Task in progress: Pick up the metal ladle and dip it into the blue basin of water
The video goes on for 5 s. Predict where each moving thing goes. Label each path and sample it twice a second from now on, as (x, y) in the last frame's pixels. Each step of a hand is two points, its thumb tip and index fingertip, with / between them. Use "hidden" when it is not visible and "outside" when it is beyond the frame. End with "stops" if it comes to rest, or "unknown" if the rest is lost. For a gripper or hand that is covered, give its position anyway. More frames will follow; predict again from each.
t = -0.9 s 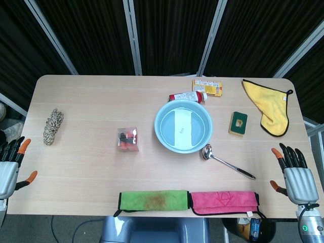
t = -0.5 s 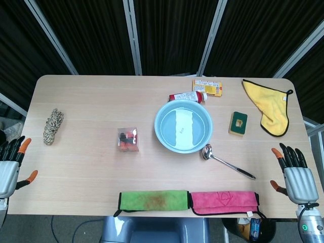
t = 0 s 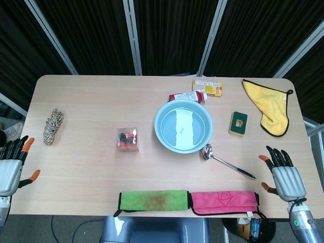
metal ladle: (226, 163) (226, 163) (226, 163) (226, 163) (226, 163) (226, 163) (226, 163) (226, 163) (227, 167) (231, 167) (239, 166)
left robot hand: (39, 171)/(33, 139) (40, 170)/(34, 138) (38, 169)/(31, 137) stops
right robot hand: (262, 183)/(260, 156) (245, 180)/(242, 166) (235, 176)/(232, 162) (232, 175)/(230, 162) (232, 172)/(229, 159) (232, 170)/(229, 158) (231, 170)/(228, 158) (230, 168)/(228, 161) (230, 167)/(229, 163) (234, 166)/(233, 162) (241, 165)/(241, 161)

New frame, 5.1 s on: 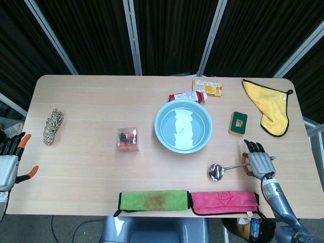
metal ladle: (241, 166) (252, 164) (260, 156) (255, 146) (244, 138) (223, 136) (213, 133) (206, 134) (202, 139) stops
left robot hand: (38, 167)/(30, 135) (40, 168)/(33, 136) (41, 168)/(35, 136) (40, 167)/(33, 135) (40, 166)/(33, 135) (38, 166)/(32, 135) (35, 165)/(28, 134) stops
right robot hand: (244, 165)/(242, 161) (255, 164)/(254, 159) (264, 157)/(263, 153) (259, 147)/(258, 142) (248, 138)/(246, 134) (227, 136)/(226, 132) (218, 134)/(216, 130) (211, 135)/(210, 131) (208, 138)/(206, 134) stops

